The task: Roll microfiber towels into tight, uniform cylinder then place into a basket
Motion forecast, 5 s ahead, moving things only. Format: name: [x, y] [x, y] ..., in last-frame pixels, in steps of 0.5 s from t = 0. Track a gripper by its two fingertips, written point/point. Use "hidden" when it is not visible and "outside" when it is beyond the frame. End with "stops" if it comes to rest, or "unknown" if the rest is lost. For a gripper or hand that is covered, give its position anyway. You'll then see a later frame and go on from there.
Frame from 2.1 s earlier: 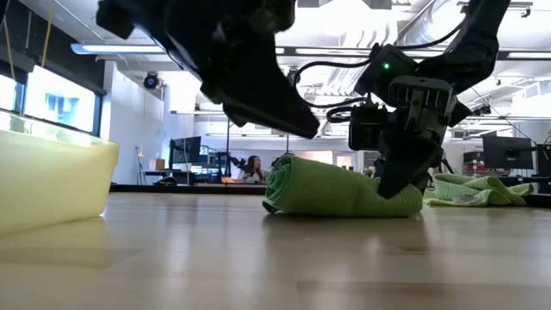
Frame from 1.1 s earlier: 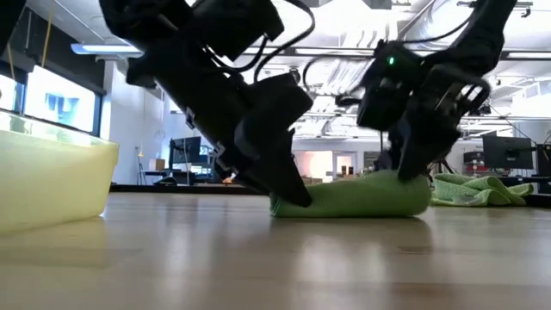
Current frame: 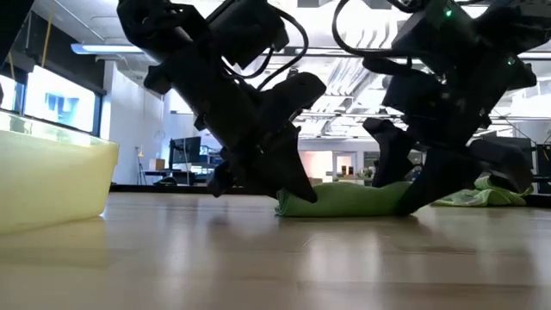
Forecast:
rolled green microfiber towel: [347, 200] [345, 197] [343, 193] [347, 193] [350, 194] [351, 195] [349, 200] [347, 197] [344, 196] [344, 197] [340, 178]
robot's left gripper: [304, 213]/[310, 210] [297, 181]/[306, 178] [328, 118]/[334, 117] [321, 183]/[327, 189] [303, 213]/[313, 209] [306, 213]/[319, 206] [312, 204]/[324, 197] [311, 142]/[315, 141] [339, 141]/[344, 143] [342, 186]/[349, 193] [329, 203]/[334, 207]
robot's right gripper: [399, 219]/[375, 204] [400, 228]/[393, 225] [399, 226]/[398, 226] [414, 223]/[413, 224] [424, 169]/[398, 179] [411, 178]/[382, 165] [419, 234]/[396, 220] [408, 229]/[403, 227] [402, 224]/[399, 225] [395, 221]/[393, 222] [389, 216]/[384, 218]

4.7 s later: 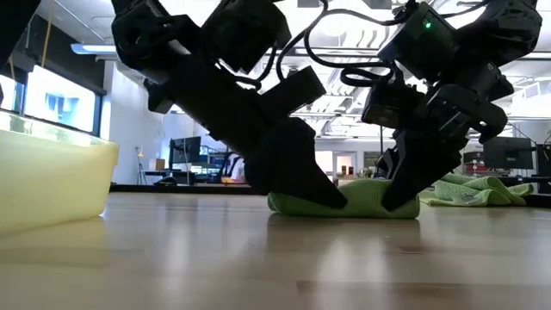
rolled green microfiber towel: [344, 198] [338, 165] [331, 132] [305, 105] [201, 100] [98, 94] [25, 101] [9, 116] hidden hidden hidden
pale yellow plastic basket: [53, 173] [53, 173] [53, 173] [51, 173] [39, 174] [26, 174] [16, 175] [11, 175] stops
robot's left gripper: [340, 190]/[347, 196] [326, 211]/[327, 212] [329, 194]/[329, 195] [311, 66]/[311, 65] [116, 72]/[115, 71] outside outside outside outside outside outside
robot's right gripper: [393, 220]/[390, 220] [391, 204]/[383, 207] [397, 145]/[390, 150] [403, 144]/[398, 145] [399, 142]/[395, 143] [391, 136]/[388, 138] [390, 135]/[387, 137] [389, 134]/[387, 137] [383, 128]/[382, 132] stops

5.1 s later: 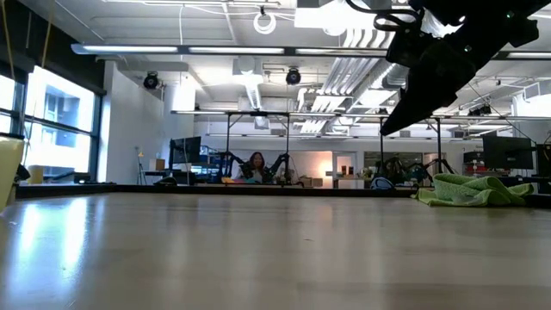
green microfiber towel with tag: [473, 192] [473, 192] [473, 192] [473, 192] [473, 192] [473, 192] [473, 192] [473, 192] [472, 193] [457, 194] [431, 195]
robot's left gripper: outside outside [239, 21]/[253, 8] [268, 47]/[279, 40] [268, 66]/[279, 60] [282, 58]/[292, 45] [305, 3]/outside outside outside outside outside
robot's right gripper: [384, 129]/[382, 132] [387, 132]/[382, 133] [388, 132]/[383, 133] [388, 132]/[383, 133] [369, 104]/[365, 108] [380, 59]/[372, 72] [386, 85]/[383, 97] [426, 160]/[433, 161] [443, 196]/[450, 193] [418, 208]/[424, 208] [355, 159]/[356, 171]

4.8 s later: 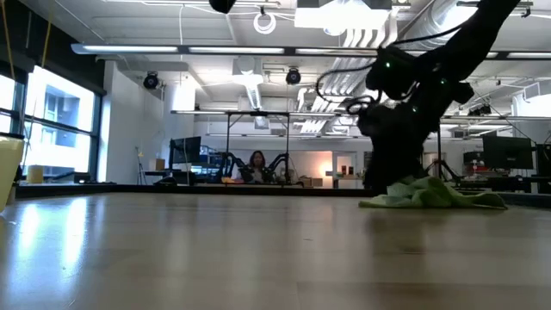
green microfiber towel with tag: [431, 195] [430, 195] [431, 194] [431, 194] [426, 195] [394, 196] [390, 196] [392, 195] [402, 196] [413, 197] [392, 198]
robot's left gripper: outside outside [314, 24]/[324, 6] [318, 87]/[327, 79] [337, 124]/[349, 117] [334, 164]/[343, 167] [329, 201]/[338, 204] [314, 218]/[323, 222] [315, 224]/[324, 226] [307, 224]/[316, 227] [295, 230]/[297, 233]
robot's right gripper: [367, 187]/[373, 194] [384, 162]/[384, 171] [409, 188]/[412, 188] [406, 187]/[410, 187] [408, 212]/[411, 209] [370, 198]/[372, 199] [359, 184]/[361, 188] [403, 178]/[401, 179] [455, 211]/[449, 208] [490, 192]/[474, 199] [510, 180]/[493, 186]

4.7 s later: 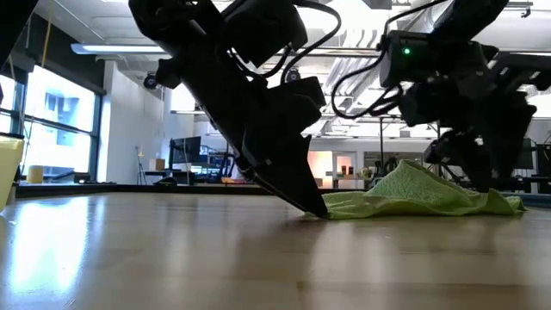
green microfiber towel with tag: [414, 197] [381, 199] [348, 201] [341, 201] [341, 201] [341, 203] [341, 203] [347, 205] [348, 207] [343, 208] [344, 209]
robot's left gripper: [306, 224]/[315, 228] [272, 229]/[272, 232] [207, 204]/[200, 208] [209, 203]/[203, 207] [209, 203]/[204, 207] [208, 203]/[202, 207] [211, 201]/[206, 205] [213, 200]/[207, 205] [213, 200]/[206, 205] [215, 188]/[200, 188] [239, 173]/[227, 176]
robot's right gripper: [504, 177]/[485, 190] [490, 185]/[477, 188] [432, 202]/[427, 197] [381, 164]/[383, 160] [413, 193]/[414, 192] [371, 178]/[375, 175] [402, 182]/[400, 190] [449, 201]/[443, 207] outside [521, 214]/[492, 216] outside/[521, 221]

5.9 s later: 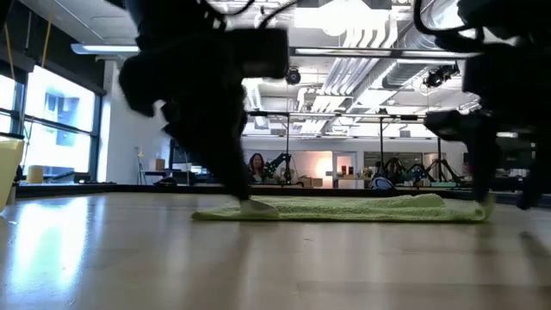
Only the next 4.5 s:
green microfiber towel with tag: [344, 209] [347, 209] [350, 209] [353, 209] [356, 210] [347, 200] [348, 183] [338, 185] [334, 188] [331, 188]
robot's left gripper: [250, 186]/[249, 190] [223, 202]/[214, 211] [213, 214]/[208, 216] [217, 214]/[216, 215] [213, 215]/[212, 216] [207, 173]/[206, 173] [222, 140]/[222, 140] [234, 146]/[234, 146] [242, 146]/[242, 146] [235, 149]/[235, 150]
robot's right gripper: [527, 209]/[486, 201] [479, 189]/[448, 183] [511, 204]/[478, 199] [528, 223]/[490, 216] [512, 224]/[510, 223] [505, 165]/[505, 165] [495, 169]/[495, 169] [437, 172]/[437, 172] [412, 171]/[412, 171] [401, 169]/[401, 169]

